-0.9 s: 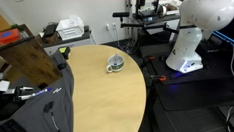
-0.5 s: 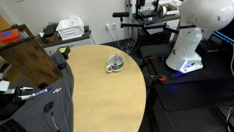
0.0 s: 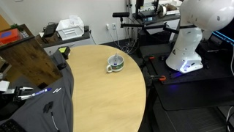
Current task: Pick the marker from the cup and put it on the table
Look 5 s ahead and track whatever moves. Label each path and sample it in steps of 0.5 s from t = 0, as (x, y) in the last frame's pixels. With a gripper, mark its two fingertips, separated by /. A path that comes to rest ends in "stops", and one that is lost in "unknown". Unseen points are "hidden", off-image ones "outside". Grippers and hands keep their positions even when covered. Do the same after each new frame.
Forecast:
marker with blue cap: (116, 60) (116, 60) (116, 60) (116, 60) (116, 60) (116, 60) (116, 60) (116, 60) (116, 60) (115, 58) (118, 55)
gripper: (139, 6)/(139, 7) (124, 28)/(115, 34) (122, 41)/(111, 45) (121, 50)/(109, 51) (123, 56)/(115, 57) (122, 57)/(115, 58) (119, 59)/(112, 60) (118, 59)/(111, 59) (118, 61)/(115, 61) (116, 59)/(114, 60) (118, 50)/(115, 52)

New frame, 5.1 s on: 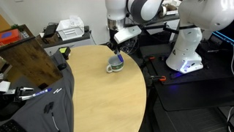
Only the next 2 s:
marker with blue cap: (118, 55) (119, 68) (118, 81) (115, 85) (115, 84)
gripper: (118, 52)/(115, 53) (117, 65)/(115, 67) (116, 79)/(115, 82) (115, 83)/(113, 86) (114, 76)/(111, 85)

